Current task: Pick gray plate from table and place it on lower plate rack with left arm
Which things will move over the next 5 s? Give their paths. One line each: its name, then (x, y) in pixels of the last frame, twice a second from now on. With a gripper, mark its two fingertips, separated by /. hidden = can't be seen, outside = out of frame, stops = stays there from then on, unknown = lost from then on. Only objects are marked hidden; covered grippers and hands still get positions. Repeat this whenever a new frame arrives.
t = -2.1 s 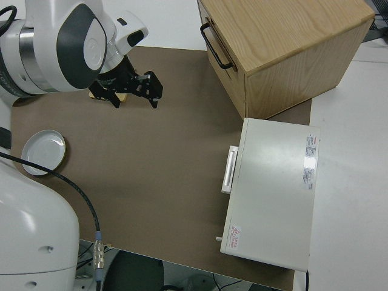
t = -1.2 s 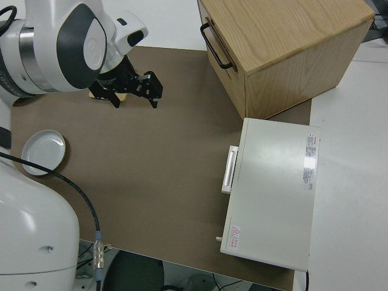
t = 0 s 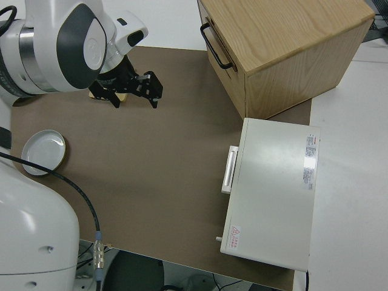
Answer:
left gripper: outside outside (29, 155)/(2, 161) (32, 156)/(6, 162) (35, 156)/(10, 163) (34, 156)/(16, 160) (34, 155)/(22, 158) (33, 155)/(26, 157) (32, 154)/(27, 156) (27, 151)/(22, 153) (21, 147)/(17, 150)

